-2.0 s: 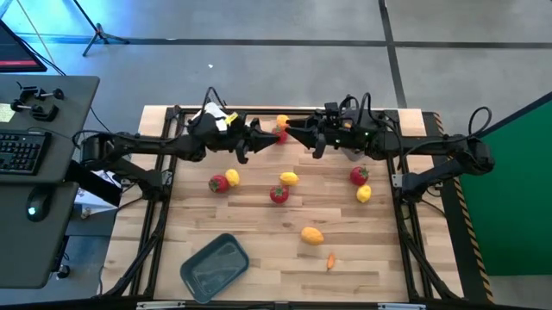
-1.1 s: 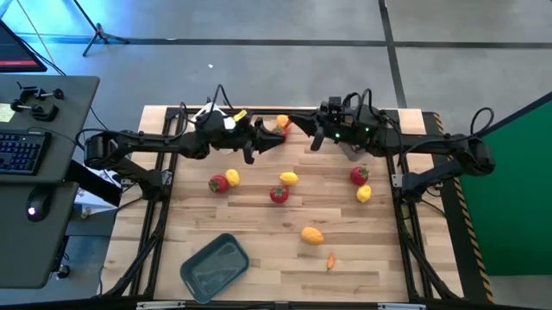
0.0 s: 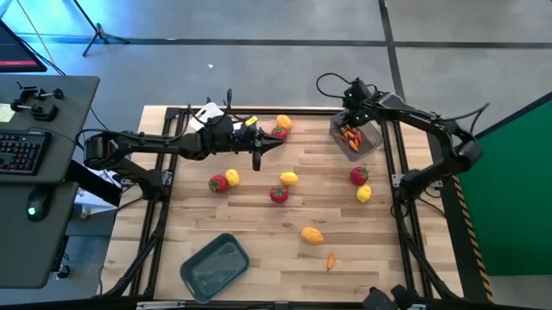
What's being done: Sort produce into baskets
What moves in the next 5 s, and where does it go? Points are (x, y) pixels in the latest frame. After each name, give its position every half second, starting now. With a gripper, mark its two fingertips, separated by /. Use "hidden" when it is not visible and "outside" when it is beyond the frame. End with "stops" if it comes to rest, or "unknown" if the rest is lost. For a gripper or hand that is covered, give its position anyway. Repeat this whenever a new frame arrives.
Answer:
small red chili pepper: (347, 133) (354, 135) stops
robot's left gripper: (282, 140)/(283, 141) (279, 134)/(279, 135) (276, 136)/(276, 137) (277, 128)/(277, 129) (275, 124)/(275, 125) (273, 122)/(273, 122) (272, 120)/(272, 120) (270, 122)/(271, 123) (270, 124)/(270, 124) stops
robot's right gripper: (348, 121)/(348, 121) (357, 128)/(357, 128) (354, 132)/(354, 132) (353, 135)/(359, 133) (350, 125)/(356, 125) (344, 166)/(345, 167) (337, 219)/(344, 220) (331, 250)/(338, 251) (326, 261)/(334, 261) (327, 260)/(330, 260) (318, 239)/(318, 239)

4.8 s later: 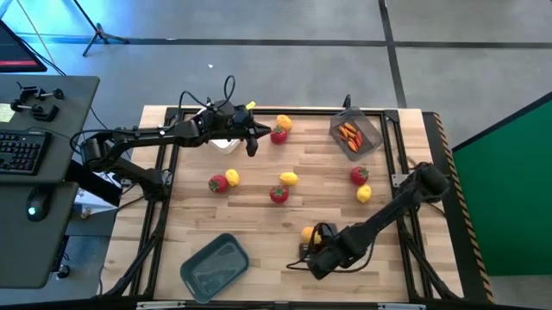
robot's left gripper: (271, 130)/(271, 130) (269, 133)/(269, 134) (268, 136)/(268, 136) (268, 136)/(268, 137) (269, 139)/(269, 140) (271, 146)/(271, 146) (274, 156)/(274, 157) (277, 163)/(277, 164) (277, 179)/(277, 180) (271, 198)/(271, 199) (277, 204)/(278, 207)
robot's right gripper: (318, 256)/(318, 256) (333, 193)/(333, 193) (354, 126)/(354, 126) (359, 117)/(359, 117) (359, 120)/(359, 120) (352, 120)/(352, 120) (348, 120)/(354, 117) (347, 111)/(350, 109) (327, 126)/(327, 126) (320, 162)/(320, 162) (335, 175)/(335, 175)

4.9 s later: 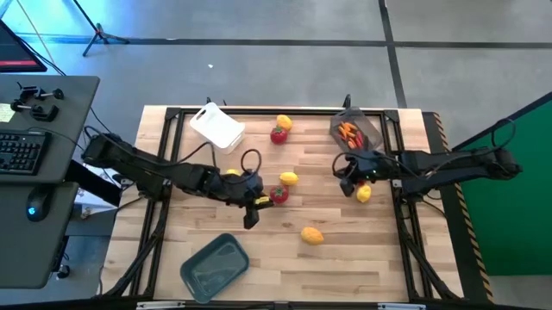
yellow-orange mango: (312, 235) (312, 235) (313, 235) (315, 235) (315, 232) (315, 233) (314, 233) (305, 233) (295, 233) (292, 236) (300, 220)
robot's left gripper: (273, 203)/(273, 205) (301, 216)/(302, 226) (317, 232)/(318, 248) (314, 228)/(314, 244) (310, 224)/(311, 240) (312, 227)/(312, 242) (314, 225)/(313, 241) (312, 227)/(310, 242) (310, 224)/(312, 238) (293, 234)/(303, 244) (287, 232)/(298, 241)
robot's right gripper: (334, 173)/(334, 173) (336, 181)/(336, 181) (336, 186)/(336, 186) stops

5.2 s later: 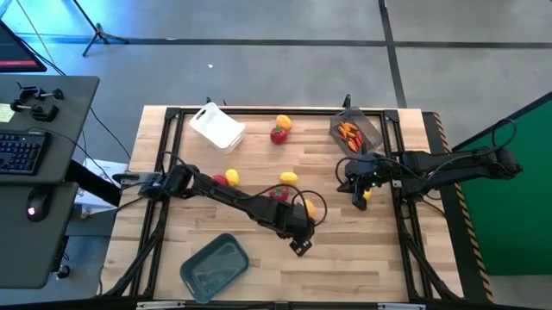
yellow-orange mango: (308, 208) (307, 207) (306, 205) (304, 206) (302, 208) (289, 192) (270, 164) (266, 158) (264, 158) (263, 166) (261, 167)
robot's left gripper: (290, 229)/(300, 240) (298, 239)/(299, 240) (293, 242)/(293, 242) (287, 226)/(287, 226) (290, 228)/(290, 228) (291, 207)/(291, 207) (261, 153)/(261, 153) (256, 150)/(256, 158) (258, 148)/(259, 158) (260, 146)/(260, 156) (268, 161)/(265, 172)
robot's right gripper: (338, 190)/(338, 190) (330, 203)/(333, 196) (317, 215)/(319, 200) (305, 212)/(307, 197) (306, 216)/(308, 204) (289, 209)/(291, 201) (271, 176)/(275, 168) (263, 167)/(267, 159) (262, 170)/(266, 161) (262, 175)/(264, 166) (261, 176)/(263, 167)

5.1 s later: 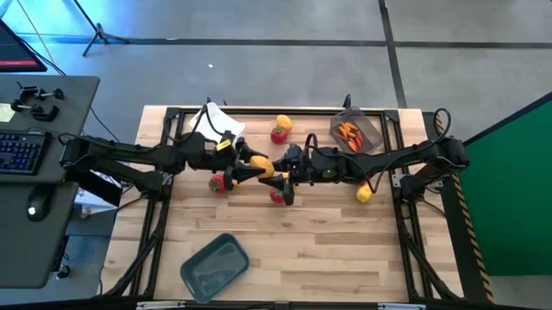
yellow-orange mango: (261, 167) (261, 169) (235, 188) (226, 225) (223, 247) (227, 253) (221, 268) (208, 281) stops
robot's left gripper: (268, 161)/(265, 172) (267, 162)/(264, 171) (243, 185)/(239, 194) (217, 231)/(217, 241) (227, 243)/(229, 252) (232, 238)/(236, 249) (235, 237)/(239, 249) (249, 218)/(250, 230) (261, 207)/(261, 207) (276, 180)/(276, 180) (277, 162)/(277, 162)
robot's right gripper: (261, 175)/(263, 166) (261, 180)/(265, 167) (272, 185)/(277, 171) (276, 181)/(278, 177) (279, 182)/(279, 182) (281, 185)/(281, 185) (281, 186)/(281, 186) (283, 186)/(283, 186) (299, 181)/(299, 181) (330, 178)/(330, 178) (342, 182)/(342, 182)

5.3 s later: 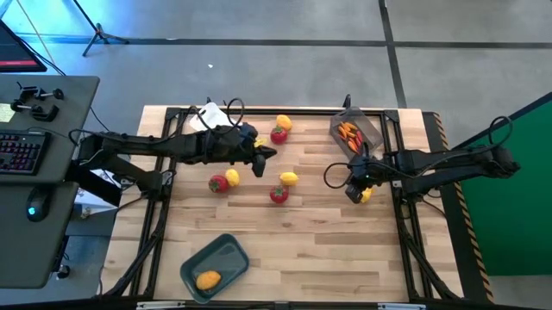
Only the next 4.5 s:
yellow lemon: (364, 194) (364, 194) (364, 194) (363, 194) (358, 192) (342, 182) (326, 171) (308, 157) (304, 157) (302, 161)
robot's left gripper: (276, 151)/(276, 151) (293, 156)/(293, 156) (294, 161)/(294, 161) (296, 156)/(296, 156) (295, 157)/(295, 157) (297, 154)/(297, 154) (296, 149)/(296, 149) (298, 148)/(297, 151) (300, 152)/(297, 158) (298, 151)/(294, 157)
robot's right gripper: (347, 183)/(348, 182) (356, 189)/(363, 184) (358, 191)/(372, 191) (357, 192)/(374, 194) (352, 194)/(369, 195) (355, 201)/(364, 202) (329, 184)/(336, 181) (303, 161)/(308, 154) (300, 164)/(304, 156) (300, 169)/(304, 162)

